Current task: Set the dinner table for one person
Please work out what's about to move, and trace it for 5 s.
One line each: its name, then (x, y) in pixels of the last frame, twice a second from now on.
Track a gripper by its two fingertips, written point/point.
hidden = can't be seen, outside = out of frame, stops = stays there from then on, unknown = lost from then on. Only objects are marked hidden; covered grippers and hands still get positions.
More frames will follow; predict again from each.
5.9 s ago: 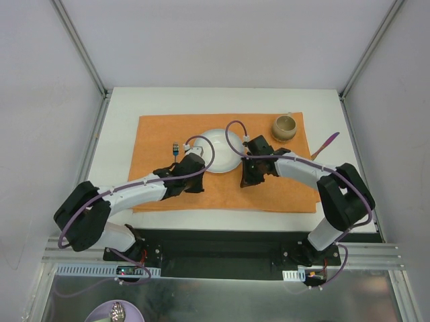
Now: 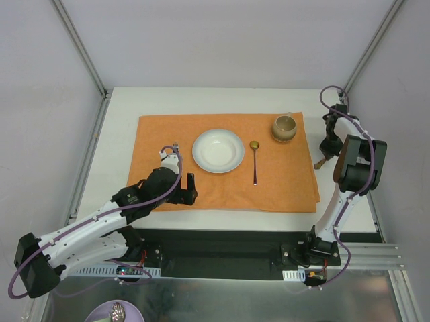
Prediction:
robot's right gripper: (329, 159)/(329, 159) (327, 154)/(335, 158) (325, 154)/(334, 159) (324, 159)/(331, 163) (326, 162)/(328, 163) (329, 164)/(330, 164) (332, 164)/(333, 165) (334, 164)/(335, 165) (332, 160)/(338, 164) (328, 158)/(334, 162) (328, 159)/(331, 161)

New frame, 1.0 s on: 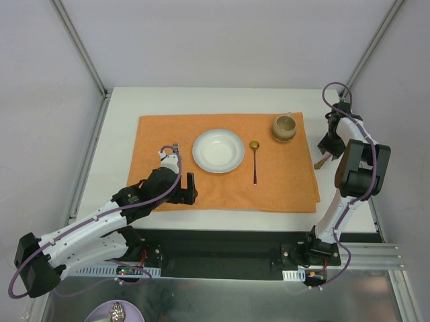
robot's right gripper: (325, 154)/(333, 159) (324, 159)/(331, 163) (327, 162)/(328, 163) (330, 164)/(331, 164) (333, 164)/(333, 165) (334, 164)/(335, 165) (332, 160)/(338, 163) (327, 159)/(333, 163) stops

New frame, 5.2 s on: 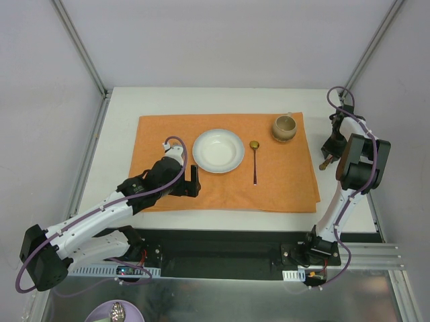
iridescent purple knife: (333, 156) (334, 156) (335, 156) (339, 158) (342, 160) (344, 160) (344, 160) (344, 160) (344, 160) (341, 166) (338, 171)
robot's right gripper: (327, 158)/(333, 162) (329, 159)/(332, 161) (331, 160)/(334, 162) (333, 161)/(336, 163) (337, 163)/(340, 165) (339, 164)/(342, 166) (339, 163)/(344, 166) (339, 162)/(344, 165) (336, 163)/(341, 166) (335, 167)/(340, 170) (333, 173)/(336, 176)

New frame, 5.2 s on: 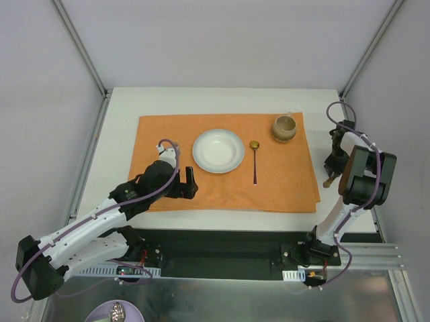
robot's left gripper: (174, 183)/(197, 187) (174, 183)/(197, 187) (174, 183)/(197, 187) (174, 184)/(196, 187) (174, 183)/(196, 187) (172, 184)/(195, 187) (171, 185)/(194, 188) (175, 186)/(197, 190) (183, 187)/(204, 191) (186, 187)/(206, 191) (186, 186)/(206, 190)
robot's right gripper: (331, 176)/(334, 178) (336, 163)/(340, 166) (337, 169)/(341, 172) (335, 174)/(340, 177) (336, 176)/(337, 176) (331, 178)/(331, 179) (328, 179)/(330, 181) (334, 172)/(337, 174) (332, 174)/(336, 176) (328, 174)/(332, 176) (326, 178)/(329, 179)

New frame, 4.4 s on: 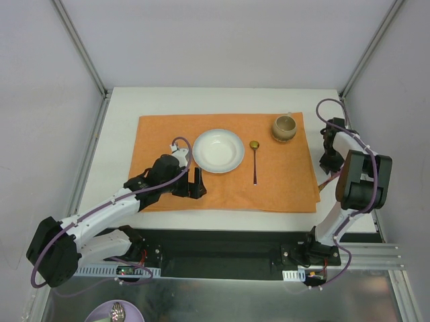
robot's left gripper: (186, 186)/(206, 191) (186, 186)/(206, 190) (186, 186)/(206, 190) (186, 185)/(206, 189) (187, 185)/(206, 189) (188, 185)/(207, 189) (191, 180)/(211, 184) (194, 177)/(213, 181) stops
robot's right gripper: (329, 174)/(333, 175) (325, 178)/(329, 179) (326, 181)/(330, 182) (326, 184)/(328, 184) (324, 183)/(325, 183) (332, 167)/(336, 169) (336, 173)/(344, 180) (334, 168)/(342, 176) (333, 166)/(341, 175) (333, 162)/(341, 170) (331, 163)/(340, 170)

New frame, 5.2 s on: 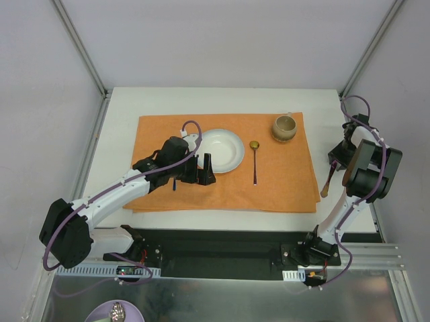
robot's right gripper: (332, 164)/(339, 170) (334, 165)/(337, 167) (335, 165)/(337, 167) (334, 164)/(338, 167) (334, 164)/(338, 167) (333, 166)/(337, 169) (332, 166)/(336, 169) (334, 167)/(334, 167) (329, 167)/(334, 170) (323, 170)/(329, 174) (320, 168)/(327, 174)

